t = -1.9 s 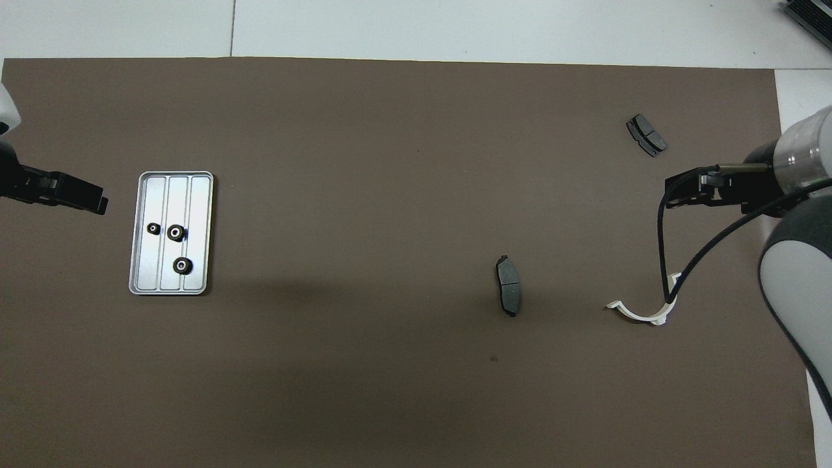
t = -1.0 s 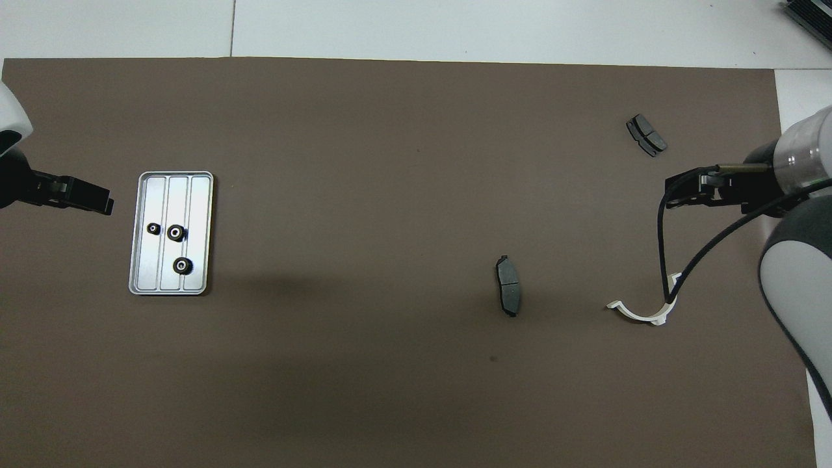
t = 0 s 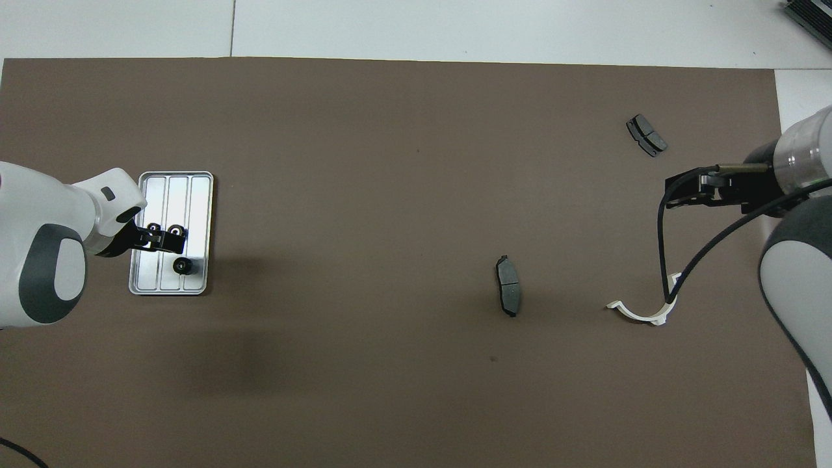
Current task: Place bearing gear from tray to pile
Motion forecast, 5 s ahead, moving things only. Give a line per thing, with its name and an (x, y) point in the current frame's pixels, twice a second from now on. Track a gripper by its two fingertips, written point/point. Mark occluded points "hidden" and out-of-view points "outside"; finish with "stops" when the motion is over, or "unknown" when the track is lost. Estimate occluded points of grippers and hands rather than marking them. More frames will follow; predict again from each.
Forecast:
black bearing gear: (182, 265) (182, 265) (182, 265) (182, 265) (177, 253) (182, 233) hidden hidden (355, 257) stops
robot's left gripper: (177, 245)/(128, 240) (187, 252)/(148, 248) (189, 257)/(158, 254) (189, 259)/(166, 257) (186, 258)/(169, 257) (211, 222)/(193, 221) (331, 240)/(314, 240) (373, 248)/(339, 248) (326, 205)/(280, 210) (219, 193)/(178, 195) (197, 215)/(166, 216)
robot's right gripper: (742, 204)/(671, 200) (742, 204)/(671, 200) (742, 204)/(671, 200) (742, 204)/(671, 200) (742, 204)/(671, 200) (742, 204)/(671, 200) (742, 204)/(671, 200) (742, 204)/(671, 200) (734, 204)/(664, 200) (596, 213)/(532, 214) (457, 236)/(401, 235)

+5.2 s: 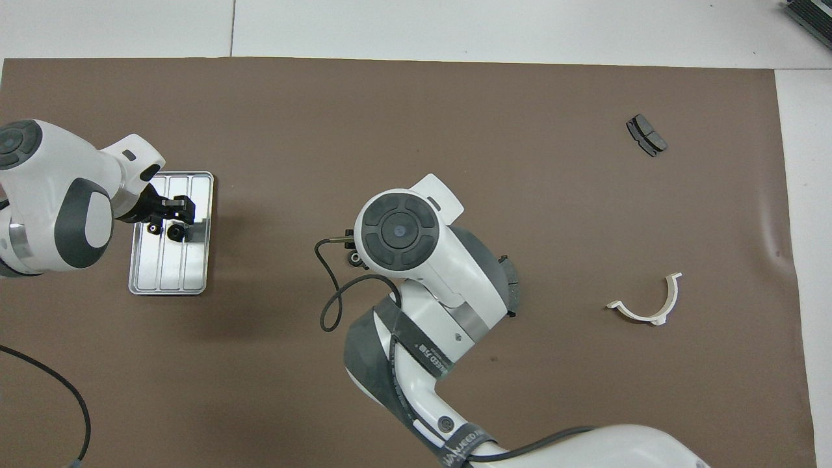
black bearing gear: (355, 257) hidden hidden hidden hidden hidden hidden hidden hidden (642, 216) (642, 216)
black bearing gear: (175, 233) (175, 233) (175, 233) (202, 222) (238, 208) (309, 213) (339, 225) hidden (369, 257) stops
robot's left gripper: (189, 216)/(160, 219) (190, 224)/(162, 226) (188, 228)/(168, 230) (184, 216)/(167, 217) (243, 201)/(225, 203) (313, 210)/(296, 212) (358, 232)/(341, 233) (385, 252)/(351, 252) (328, 203)/(282, 207) (218, 194)/(172, 198) (185, 213)/(143, 220)
robot's right gripper: (422, 242)/(369, 240) (371, 257)/(324, 257) (374, 261)/(331, 262) (372, 260)/(343, 261) (367, 256)/(350, 257) (392, 228)/(375, 228) (494, 190)/(477, 189) (582, 201)/(564, 201) (644, 214)/(626, 215) (661, 210)/(629, 210) (621, 190)/(573, 193)

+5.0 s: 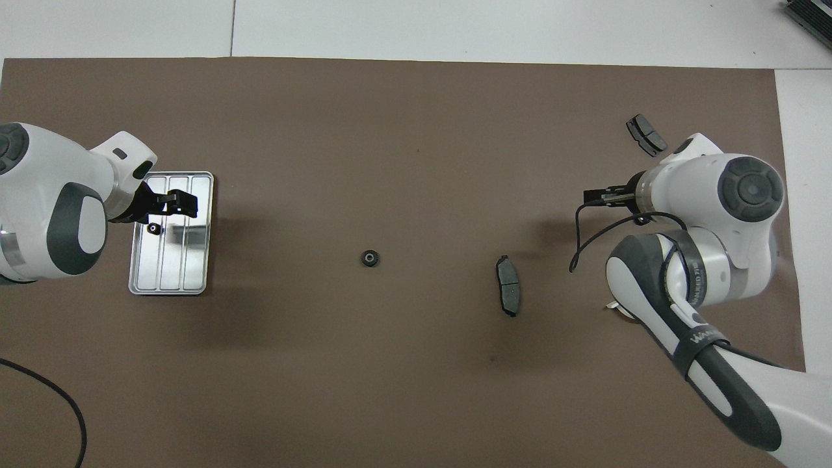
black bearing gear: (369, 257) (369, 257) (369, 257) hidden hidden hidden hidden hidden hidden (551, 241) hidden
small black bearing gear: (153, 229) (153, 229) (153, 229) (153, 228) (157, 213) (218, 203) (272, 210) (298, 216) hidden (381, 256) (381, 256)
robot's left gripper: (187, 212)/(143, 219) (174, 221)/(139, 226) (164, 229)/(141, 233) (158, 228)/(147, 229) (171, 204)/(159, 205) (244, 206)/(233, 207) (279, 212)/(268, 214) (303, 218)/(292, 220) (371, 251)/(360, 252) (389, 246)/(347, 249) (314, 196)/(266, 202)
robot's right gripper: (627, 191)/(579, 194) (523, 205)/(474, 206) (435, 229)/(386, 226) (386, 250)/(341, 249) (382, 256)/(348, 256) (378, 260)/(351, 260) (377, 255)/(361, 255) (434, 214)/(418, 213) (522, 232)/(506, 231) (562, 242)/(542, 242) (565, 234)/(519, 234)

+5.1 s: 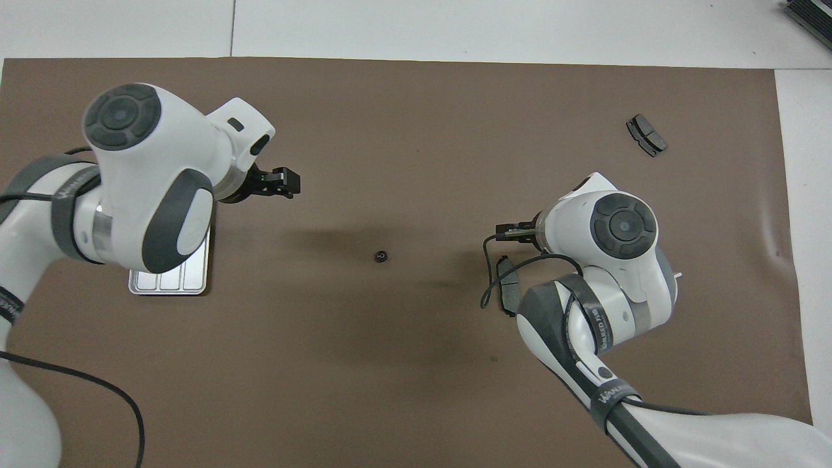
small black bearing gear: (381, 256) (381, 256) hidden hidden hidden hidden hidden hidden (565, 156) stops
robot's left gripper: (290, 191)/(240, 195) (163, 197)/(105, 199) (134, 208)/(71, 211) (134, 213)/(71, 217) (126, 209)/(62, 214) (89, 176)/(17, 180) (89, 164)/(17, 167) (100, 177)/(30, 179) (105, 190)/(36, 191) (108, 199)/(39, 200) (106, 197)/(38, 198)
robot's right gripper: (555, 232)/(509, 232) (490, 234)/(442, 236) (421, 244)/(375, 246) (395, 255)/(361, 257) (394, 252)/(363, 254) (387, 251)/(375, 251) (426, 210)/(414, 209) (527, 161)/(516, 160) (576, 152)/(564, 151) (605, 150)/(561, 147) (660, 161)/(603, 156)

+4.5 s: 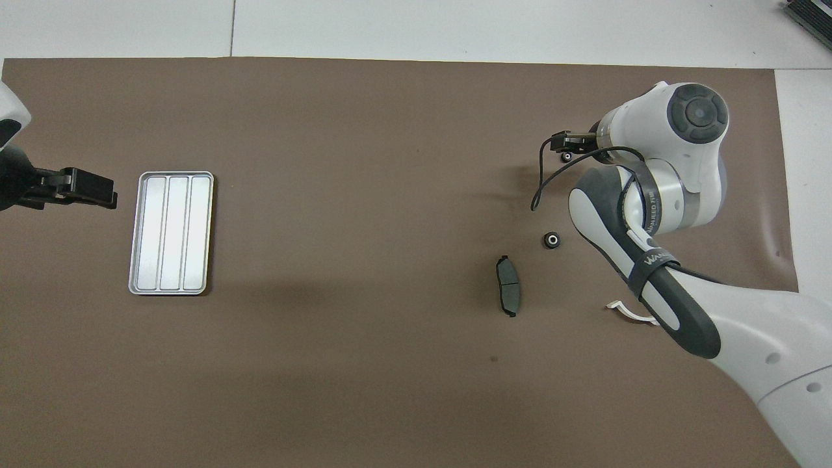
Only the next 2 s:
robot's right gripper: (602, 151)/(560, 147) (658, 160)/(601, 155) (715, 193)/(649, 185) (756, 216)/(683, 208) (750, 222)/(678, 215)

